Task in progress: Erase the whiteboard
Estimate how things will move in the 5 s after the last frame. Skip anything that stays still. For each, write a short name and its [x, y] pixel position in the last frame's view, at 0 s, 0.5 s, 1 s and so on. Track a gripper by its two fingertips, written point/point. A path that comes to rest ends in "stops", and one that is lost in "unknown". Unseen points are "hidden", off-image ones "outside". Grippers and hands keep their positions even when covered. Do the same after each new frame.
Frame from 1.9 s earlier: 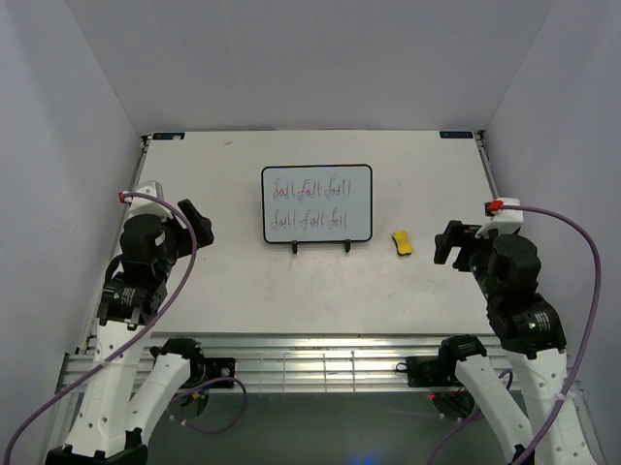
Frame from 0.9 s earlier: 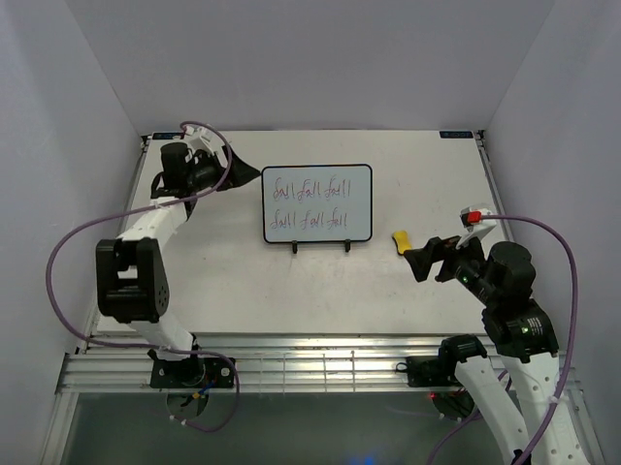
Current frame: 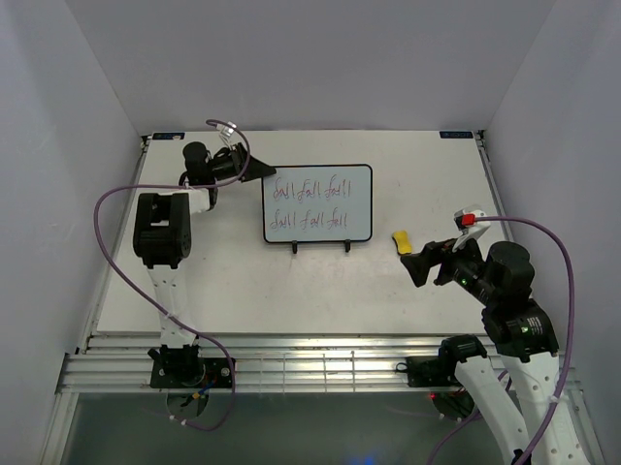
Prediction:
black-framed whiteboard: [317, 203] [317, 203] [318, 203] [314, 199] [316, 184] [308, 235] [303, 287] [302, 303] stops
yellow eraser: [402, 243] [402, 243] [402, 243] [402, 243] [402, 243] [402, 243] [402, 243] [402, 243] [403, 243] [336, 253] [265, 285]
robot's left gripper: [275, 171]/[276, 171] [276, 172]/[277, 171] [277, 173]/[277, 172] [276, 166]/[276, 166] [275, 141]/[275, 141] [262, 193]/[262, 193] [265, 247]/[265, 247] [264, 261]/[265, 261] stops
robot's right gripper: [402, 255]/[431, 244] [401, 255]/[429, 244] [401, 254]/[430, 244] [395, 255]/[423, 257] [401, 244]/[430, 248] [405, 232]/[429, 235] [394, 242]/[416, 242] [396, 246]/[412, 244] [398, 245]/[409, 244] [336, 255]/[345, 250] [262, 290]/[270, 280]

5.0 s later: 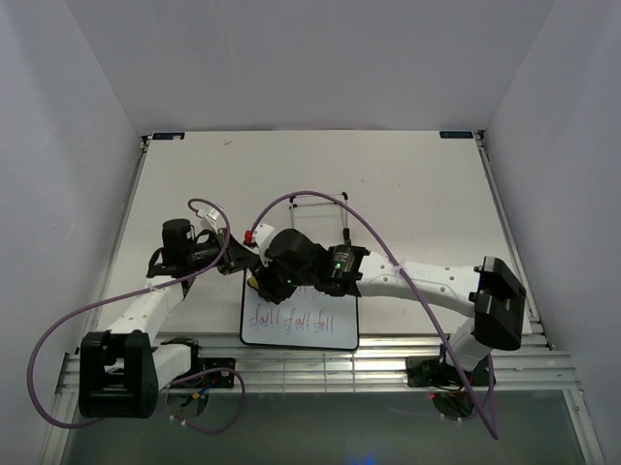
yellow eraser: [260, 288] [258, 291] [272, 281] [277, 280] [277, 280] [277, 280] [277, 279] [277, 278] [273, 281] [255, 295] [280, 277]
robot's right gripper: [260, 291]/[267, 281] [261, 294]/[268, 284] [275, 282]/[284, 273] [274, 285]/[285, 273] [275, 283]/[286, 271] [276, 282]/[286, 270] [276, 282]/[286, 270] [276, 280]/[286, 268] [274, 281]/[282, 273] [253, 297]/[260, 287] [279, 275]/[287, 267]

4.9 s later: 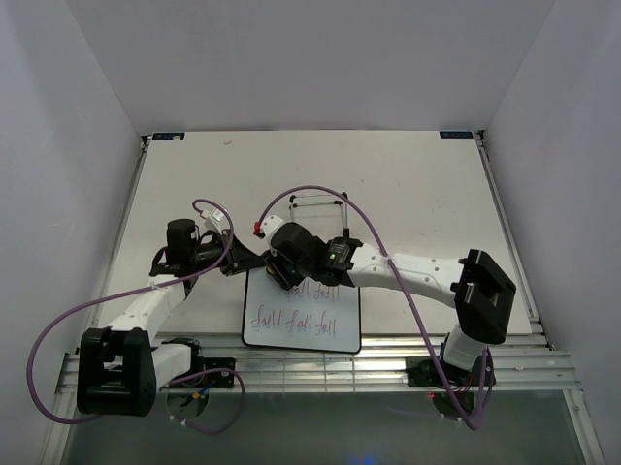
yellow eraser: [278, 276] [299, 283] [320, 289] [337, 296] [275, 289] [348, 291] [303, 301] [308, 302] [312, 304] [273, 310] [256, 321]
robot's right gripper: [277, 277]/[285, 268] [271, 296]/[278, 287] [298, 295]/[306, 288] [333, 297]/[342, 292] [271, 289]/[278, 282] [345, 292]/[354, 289] [303, 305]/[311, 300] [303, 299]/[312, 294] [323, 304]/[331, 300] [256, 312]/[263, 304] [258, 325]/[265, 316]

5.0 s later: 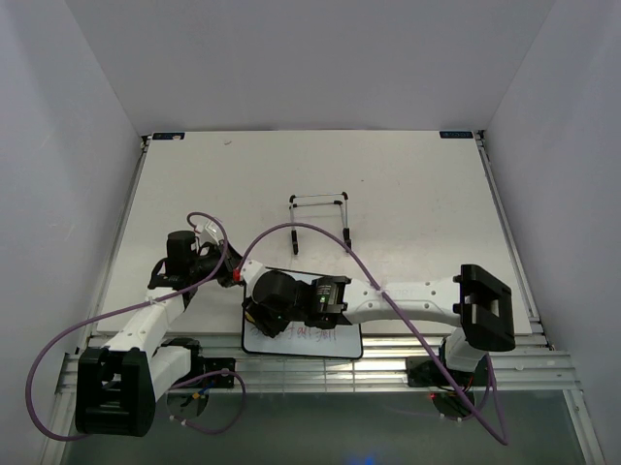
yellow eraser: [256, 321] [258, 334] [252, 305] [252, 305] [254, 325] [252, 318] [252, 312] [265, 315] [295, 318] [271, 330] [272, 342]
robot's right gripper: [258, 325]/[265, 316] [259, 336]/[265, 325] [254, 307]/[260, 298] [254, 311]/[260, 301] [259, 328]/[264, 316] [258, 319]/[263, 308] [259, 309]/[264, 298] [269, 321]/[274, 310] [300, 320]/[308, 312] [272, 329]/[281, 322] [247, 343]/[256, 336]

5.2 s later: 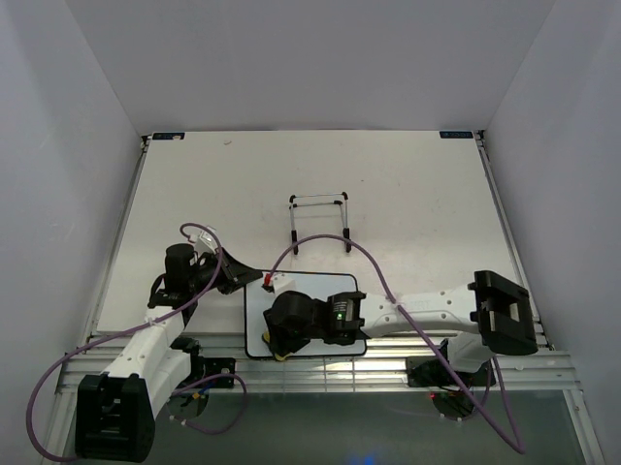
black-framed whiteboard: [305, 314] [305, 313] [305, 312] [305, 312] [305, 311] [303, 312] [304, 312] [301, 306] [297, 294] [294, 276] [296, 256]
yellow eraser: [276, 346] [319, 337] [344, 327] [317, 323] [346, 316] [338, 335] [324, 333] [364, 322] [384, 299] [392, 289] [391, 290]
robot's left gripper: [259, 274]/[260, 273] [259, 274]/[260, 273] [260, 272]/[260, 272] [259, 273]/[260, 272] [259, 273]/[260, 272] [259, 272]/[260, 271] [259, 273]/[259, 272] [260, 267]/[261, 266] [259, 250]/[260, 250] [258, 227]/[259, 227] [257, 209]/[257, 209]
robot's right gripper: [272, 346]/[281, 340] [323, 329]/[332, 328] [346, 326]/[355, 325] [296, 321]/[305, 317] [343, 318]/[352, 317] [332, 337]/[340, 334] [319, 334]/[327, 331] [358, 329]/[367, 328] [385, 288]/[396, 288] [386, 288]/[406, 286] [392, 274]/[412, 273]

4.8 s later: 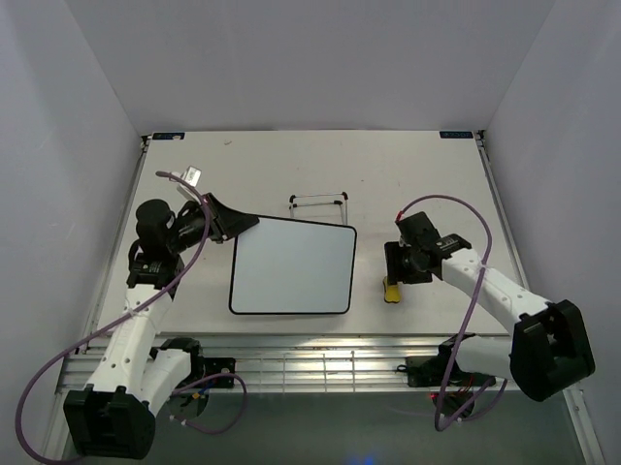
black-framed whiteboard: [293, 265] [301, 236] [311, 206] [316, 193] [315, 198] [316, 200] [320, 203] [323, 201] [326, 201] stops
robot's left gripper: [257, 218]/[258, 217] [257, 191]/[258, 191] [271, 170]/[271, 170] [280, 148]/[280, 149] [280, 155]/[280, 155] [280, 161]/[280, 161] [281, 168]/[281, 168] [286, 163]/[286, 163] [291, 158]/[291, 159] [289, 163]/[289, 163] [293, 156]/[293, 157]
robot's right gripper: [389, 282]/[409, 281] [396, 258]/[416, 256] [396, 263]/[415, 259] [395, 267]/[414, 263] [395, 271]/[414, 266] [393, 277]/[411, 272] [391, 279]/[409, 273] [391, 279]/[408, 273] [388, 281]/[406, 275] stops

